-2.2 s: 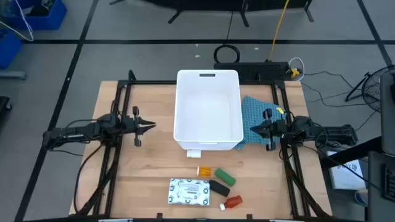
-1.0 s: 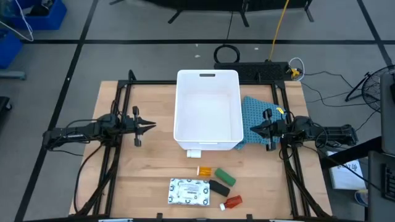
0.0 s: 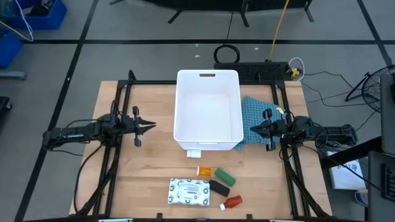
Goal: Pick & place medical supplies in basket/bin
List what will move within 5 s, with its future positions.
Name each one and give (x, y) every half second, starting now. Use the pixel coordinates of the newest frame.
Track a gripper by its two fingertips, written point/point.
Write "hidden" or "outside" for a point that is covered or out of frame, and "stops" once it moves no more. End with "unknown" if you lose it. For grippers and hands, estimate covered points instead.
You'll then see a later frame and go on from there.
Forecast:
robot's left gripper: (156, 124)/(156, 126) (156, 124)/(156, 126) (156, 124)/(156, 126) (154, 121)/(155, 122) (151, 124)/(151, 126) (161, 125)/(161, 127) (168, 142)/(168, 145) (169, 177)/(169, 179) (179, 198)/(178, 201) (182, 202)/(181, 204) (184, 203)/(182, 218)

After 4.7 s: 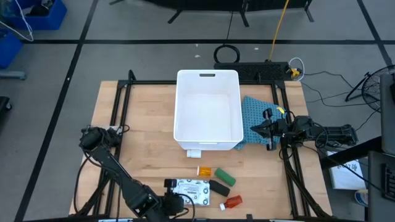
white patterned wipes pack: (189, 192) (189, 192) (189, 191) (188, 191) (190, 191) (193, 181) (185, 158) (171, 125) (172, 101) (198, 100) (214, 109)
robot's left gripper: (184, 202)/(183, 206) (180, 194)/(179, 214) (179, 191)/(177, 208) (176, 190)/(175, 200) (176, 197)/(176, 197) (181, 190)/(181, 190) (166, 163)/(166, 163) (160, 133)/(160, 133) (160, 113)/(160, 113) (192, 107)/(192, 107) (205, 115)/(205, 115)

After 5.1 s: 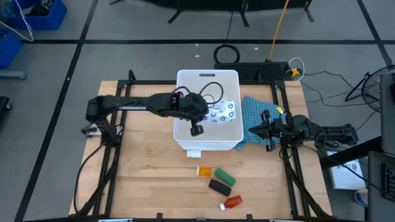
white patterned wipes pack: (215, 112) (213, 122) (212, 130) stops
robot's left gripper: (205, 116)/(205, 116) (204, 123)/(204, 123) (204, 122)/(204, 127) (189, 108)/(190, 117) (163, 115)/(163, 116) (161, 123)/(161, 123) (167, 140)/(167, 140) (164, 136)/(164, 136) (158, 129)/(158, 129) (157, 135)/(157, 135) (158, 129)/(158, 130)

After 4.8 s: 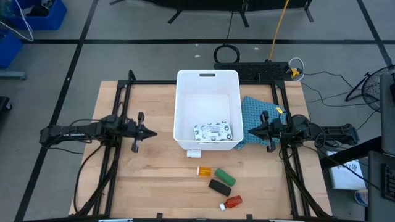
green bandage roll: (225, 177) (225, 177) (225, 177) (225, 177) (225, 177) (225, 177) (224, 176) (222, 176) (224, 180) (240, 159) (253, 138)
robot's left gripper: (157, 135)/(157, 135) (158, 126)/(158, 127) stops
robot's right gripper: (249, 132)/(249, 132) (256, 128)/(256, 128) (229, 152)/(229, 152) (224, 175)/(223, 171) (227, 180)/(229, 169) (222, 182)/(226, 172) (224, 181)/(228, 172) (221, 179)/(222, 176) (229, 181)/(227, 178) (250, 150)/(248, 147) (253, 140)/(252, 136)

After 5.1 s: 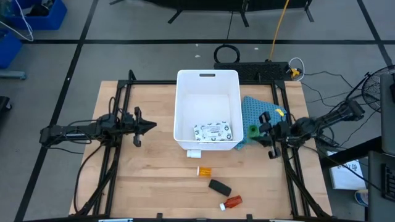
green bandage roll: (253, 134) (228, 105) (206, 96) (204, 105) (206, 106) (208, 100) (209, 97) stops
robot's right gripper: (253, 134)/(252, 131) (229, 107)/(229, 104) (208, 98)/(208, 95) (204, 105)/(204, 103) (206, 107)/(207, 104) (207, 106)/(209, 98) (211, 96)/(213, 88) (240, 119)/(240, 119) (248, 148)/(248, 148) stops

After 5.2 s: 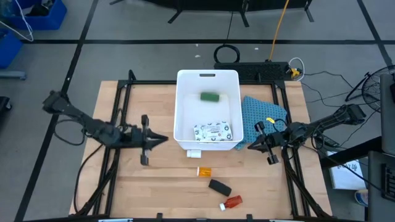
orange pill bottle: (204, 171) (204, 171) (204, 171) (204, 171) hidden hidden hidden hidden (170, 139) (158, 122) (156, 113)
robot's left gripper: (169, 138)/(169, 139) (194, 170)/(194, 172) (210, 183)/(210, 188) (210, 169)/(209, 184) (206, 169)/(204, 183) (206, 167)/(204, 181) (205, 174)/(204, 180) (196, 165)/(194, 173) (175, 132)/(173, 141) (162, 118)/(163, 125) (161, 106)/(163, 112)

